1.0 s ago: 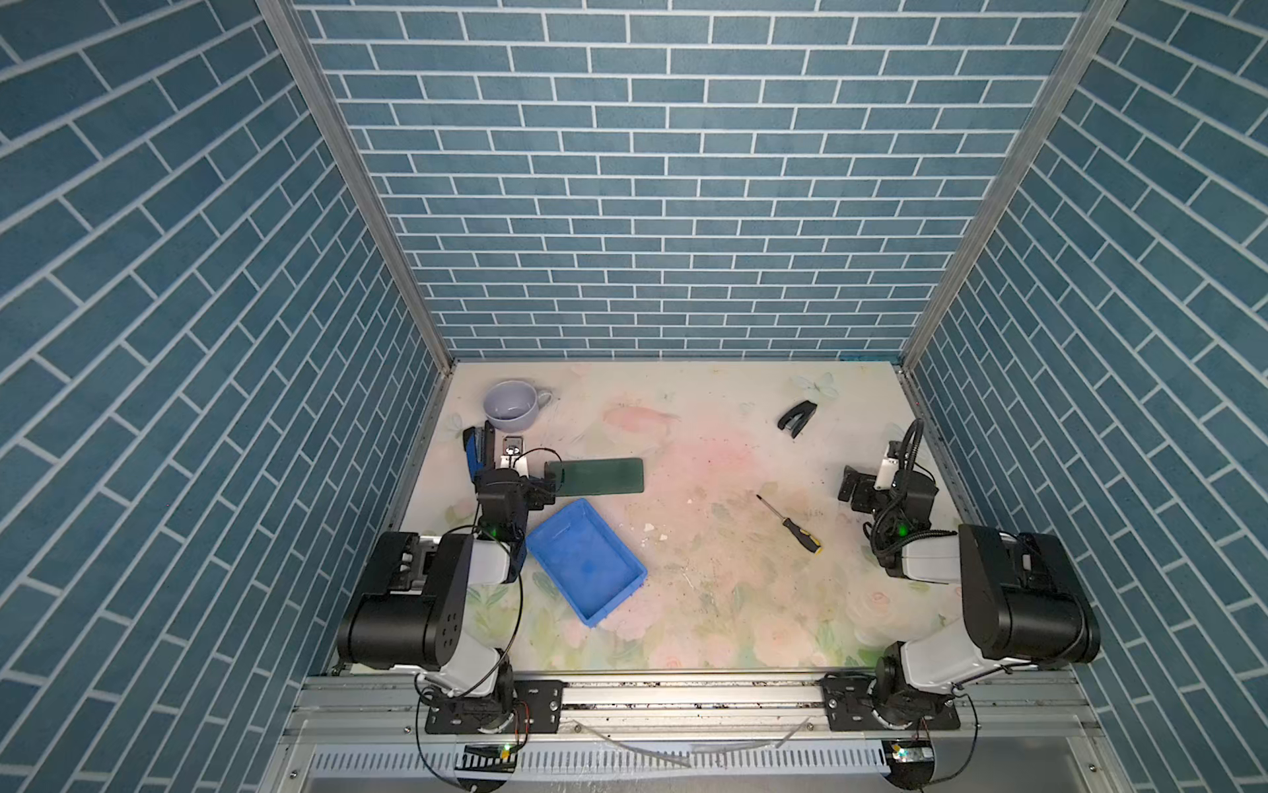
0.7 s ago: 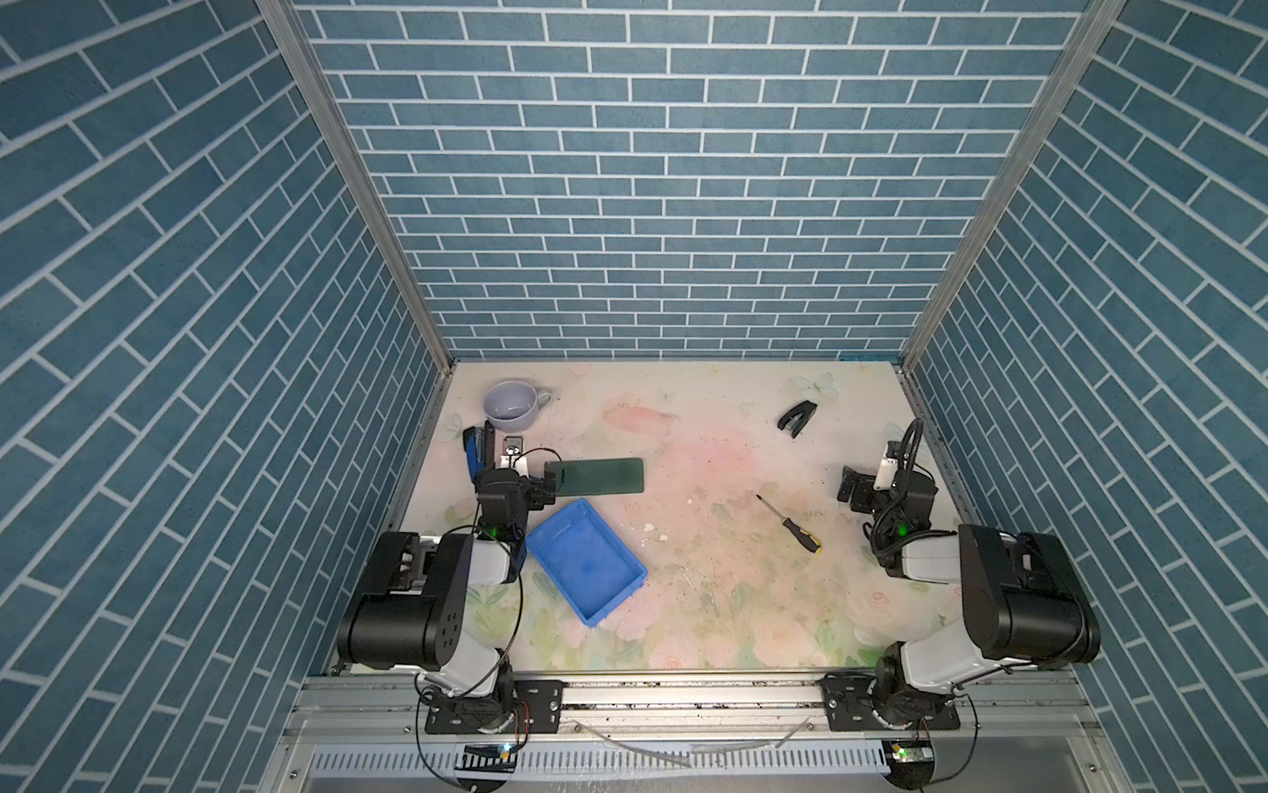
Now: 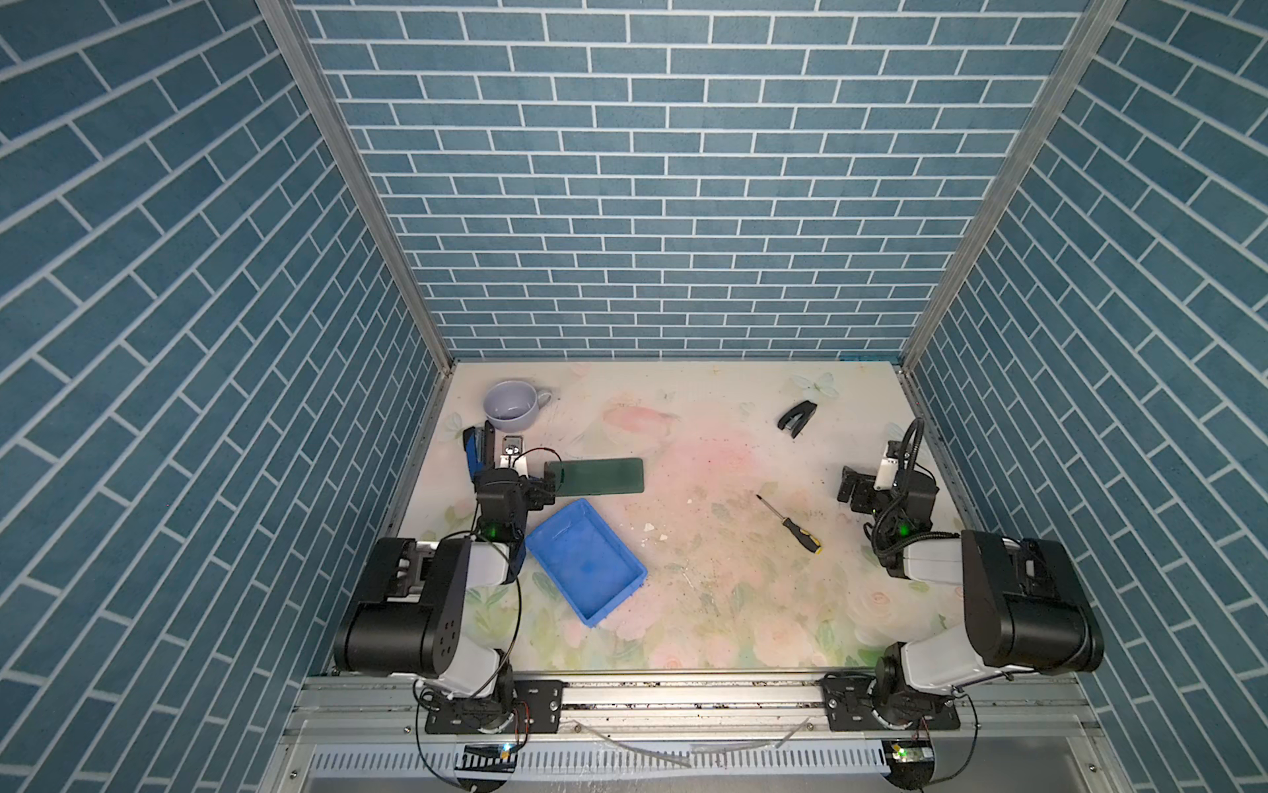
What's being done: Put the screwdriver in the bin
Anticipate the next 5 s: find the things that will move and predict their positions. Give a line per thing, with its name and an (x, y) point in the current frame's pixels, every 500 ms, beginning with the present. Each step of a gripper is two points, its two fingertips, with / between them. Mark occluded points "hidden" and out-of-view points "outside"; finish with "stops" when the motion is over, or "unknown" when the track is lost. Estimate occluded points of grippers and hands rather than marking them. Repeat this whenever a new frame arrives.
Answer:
black and yellow screwdriver: (792, 525) (792, 525) (792, 525) (792, 525) (793, 524) (789, 509) (778, 483) (758, 452) (748, 443) stops
left gripper: (489, 464)/(551, 464) (518, 441)/(578, 459) (613, 491)/(646, 508) (643, 515)/(674, 527) (646, 514)/(678, 525) (658, 496)/(689, 501) (679, 462)/(705, 458) (731, 439)/(748, 433) (741, 434)/(755, 428) (739, 427)/(753, 423) (733, 427)/(747, 424)
right gripper: (840, 498)/(846, 468) (841, 490)/(842, 456) (822, 510)/(808, 476) (809, 548)/(787, 522) (806, 543)/(790, 526) (802, 530)/(791, 516) (792, 510)/(784, 496) (767, 482)/(760, 471) (756, 473)/(752, 463) stops

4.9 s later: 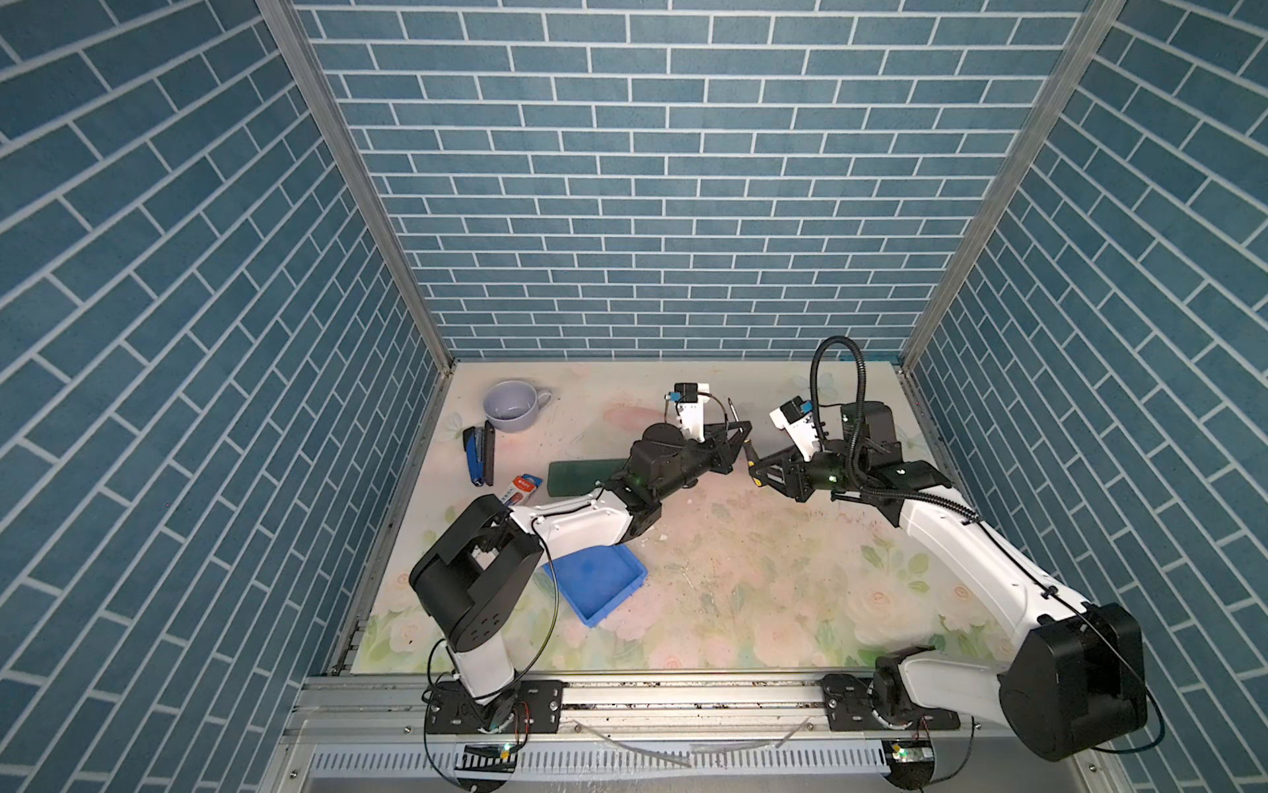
black and yellow screwdriver: (745, 446) (733, 453) (662, 473) (609, 521) (591, 560) stops
left gripper: (737, 426)/(751, 422) (723, 430)/(735, 428) (647, 453)/(657, 452) (590, 506)/(599, 504) (568, 551)/(574, 547) (560, 566)/(573, 551) (561, 520)/(598, 509) (544, 469)/(600, 462) (500, 460)/(566, 461) (492, 467)/(556, 468) (481, 466)/(545, 466)
right gripper: (753, 476)/(751, 464) (749, 481)/(749, 469) (726, 485)/(744, 460) (694, 503)/(710, 469) (680, 525)/(690, 483) (672, 535)/(681, 487) (691, 500)/(709, 457) (753, 463)/(779, 434) (826, 492)/(825, 459) (834, 495)/(838, 464) (836, 496)/(842, 466)

